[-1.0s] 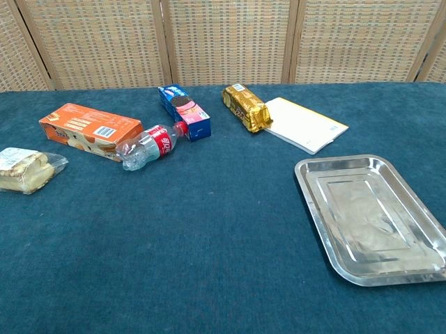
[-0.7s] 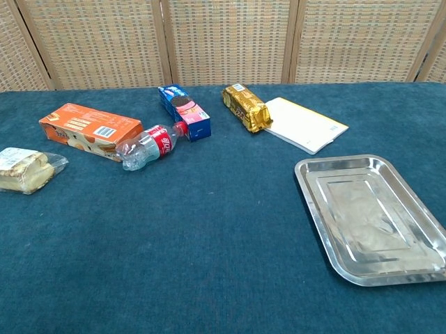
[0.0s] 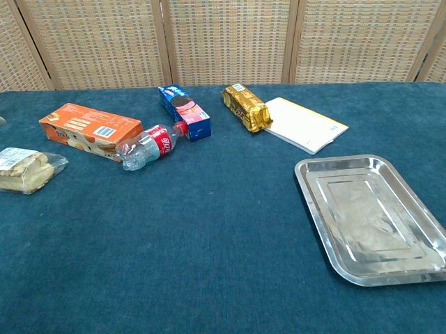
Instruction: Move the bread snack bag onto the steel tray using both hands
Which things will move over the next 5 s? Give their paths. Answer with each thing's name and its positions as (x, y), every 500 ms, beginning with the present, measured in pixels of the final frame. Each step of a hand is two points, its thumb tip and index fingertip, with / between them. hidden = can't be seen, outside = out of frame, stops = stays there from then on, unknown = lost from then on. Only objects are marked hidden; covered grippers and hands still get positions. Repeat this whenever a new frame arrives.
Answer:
bread in clear plastic bag: (22, 170) (24, 173) (28, 129) (169, 150) (223, 209) (223, 209) (223, 209) (223, 209) (222, 211) (218, 177) (312, 164)
left robot hand: (0, 184)/(5, 122) (8, 193)/(29, 159) (17, 149)/(29, 113) (152, 170)/(174, 127) (200, 209)/(247, 135) outside outside outside outside outside outside
right robot hand: outside outside outside outside outside (445, 150)/(417, 77) (378, 199)/(313, 128) (288, 232)/(204, 171) (246, 235)/(178, 181) (222, 198)/(175, 160) (321, 184)/(271, 158)

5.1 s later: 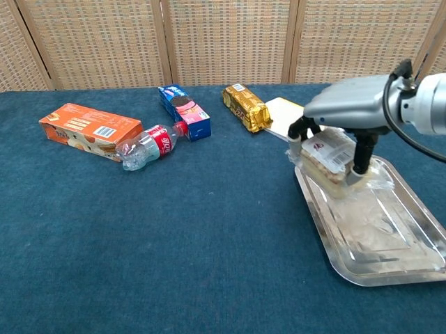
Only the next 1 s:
bread in clear plastic bag: (336, 163) (346, 196) (346, 196)
right robot hand: (347, 183)/(295, 159) (370, 200)/(295, 143) (445, 111)/(411, 45)

